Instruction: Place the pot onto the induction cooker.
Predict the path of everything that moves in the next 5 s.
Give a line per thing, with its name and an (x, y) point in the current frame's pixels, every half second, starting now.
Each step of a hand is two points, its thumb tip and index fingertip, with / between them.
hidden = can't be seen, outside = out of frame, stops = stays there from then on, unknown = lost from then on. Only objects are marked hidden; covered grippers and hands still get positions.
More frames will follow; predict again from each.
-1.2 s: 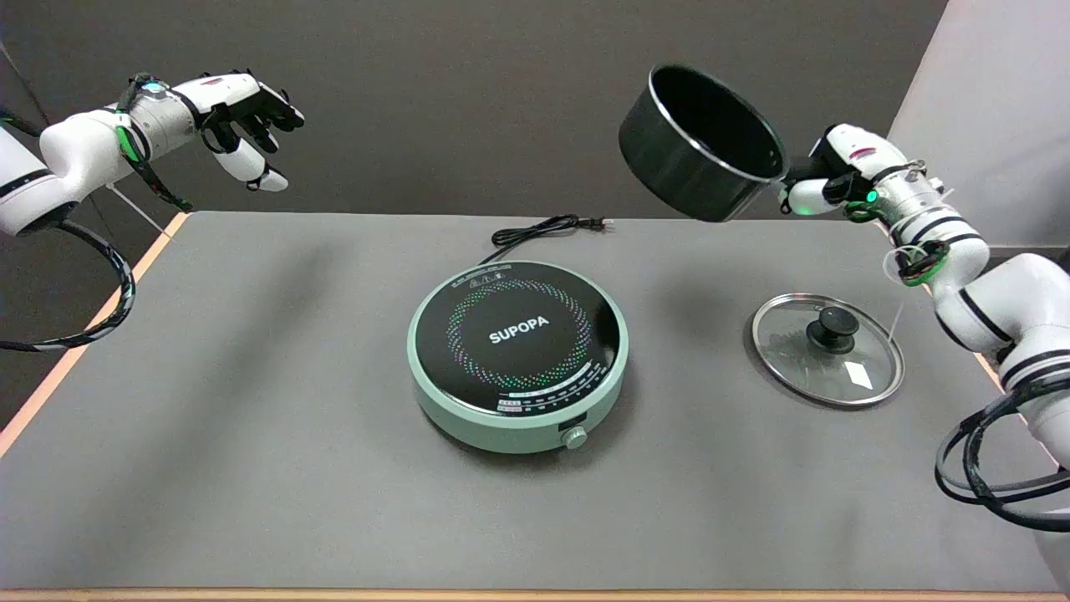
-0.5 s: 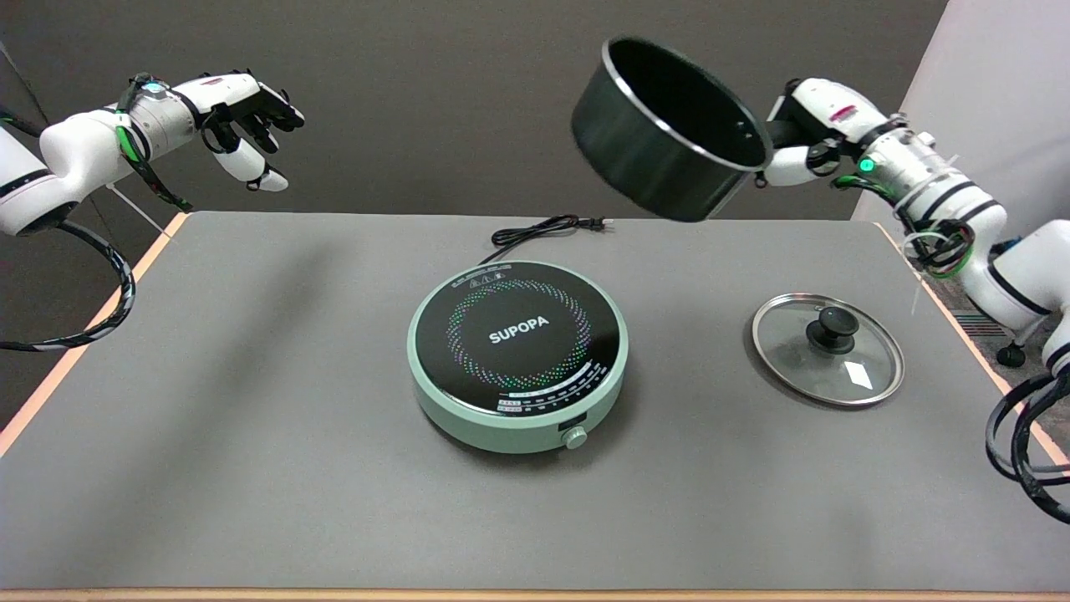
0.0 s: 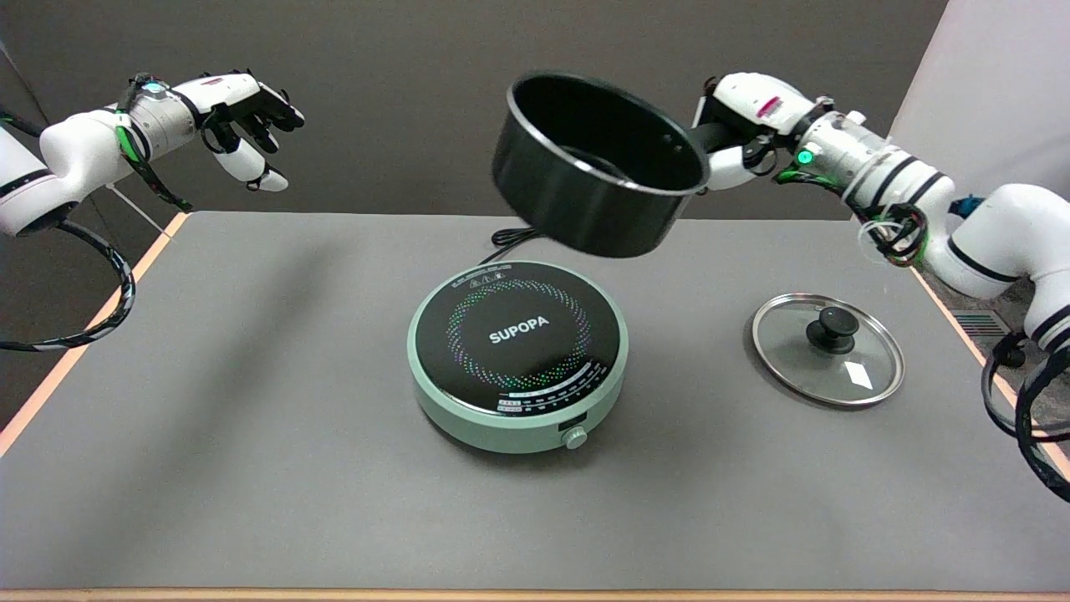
black saucepan: (605, 164) (567, 207) (528, 250) (504, 284) (502, 303) (503, 318) (513, 316) (512, 307) stops
right robot hand: (699, 179)/(702, 147) (665, 209)/(666, 177) (632, 238)/(630, 208) (610, 261)/(605, 231) (604, 274)/(598, 245) (603, 283)/(593, 255) (611, 276)/(600, 248) (607, 269)/(597, 242) (605, 264)/(595, 239) (605, 269)/(596, 244) (605, 275)/(597, 250)

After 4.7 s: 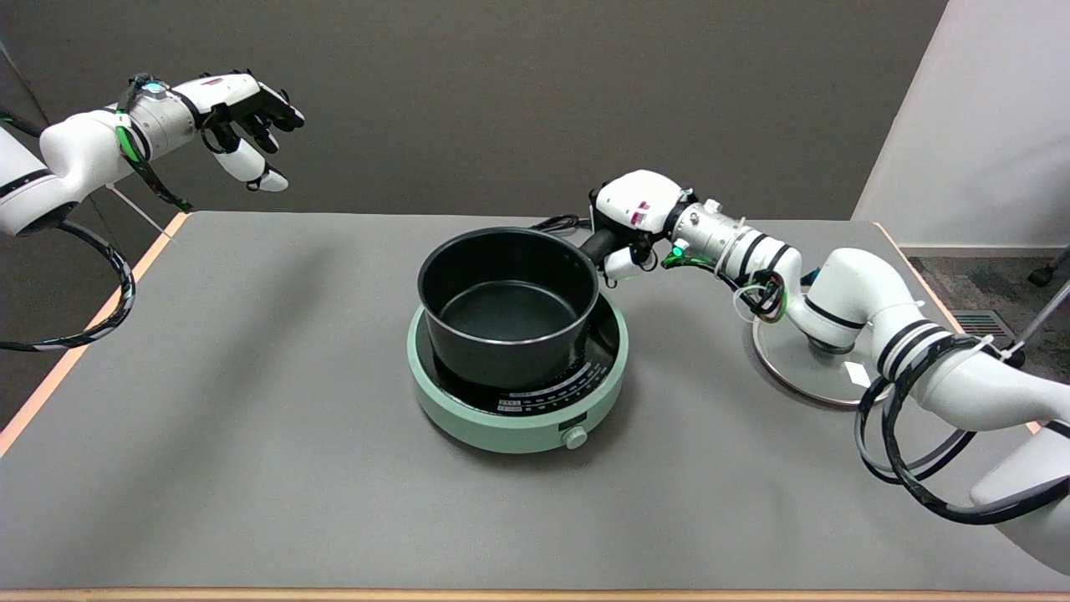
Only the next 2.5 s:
right robot hand: (605, 273)/(597, 247) (605, 276)/(597, 251) (605, 283)/(586, 250) (622, 304)/(558, 222) (645, 296)/(555, 147) (695, 261)/(609, 55)

